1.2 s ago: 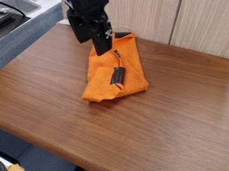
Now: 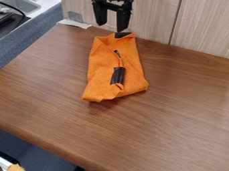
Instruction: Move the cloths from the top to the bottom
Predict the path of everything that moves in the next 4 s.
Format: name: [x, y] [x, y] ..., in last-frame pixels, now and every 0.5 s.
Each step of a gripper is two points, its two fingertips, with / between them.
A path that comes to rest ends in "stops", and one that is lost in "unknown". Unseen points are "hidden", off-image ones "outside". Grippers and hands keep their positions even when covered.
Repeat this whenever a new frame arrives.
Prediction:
orange cloth: [114, 69] [114, 69] [114, 69] [112, 67] [108, 67] [111, 80] [115, 95] [115, 100] [114, 101]
black robot gripper: [102, 25]/[121, 31] [89, 37]/[108, 43] [86, 47]/[97, 50] [87, 45]/[93, 46] [96, 35]/[101, 36] [105, 52]/[109, 55] [112, 86]/[115, 90] [114, 100]/[117, 105] [113, 97]/[117, 108]

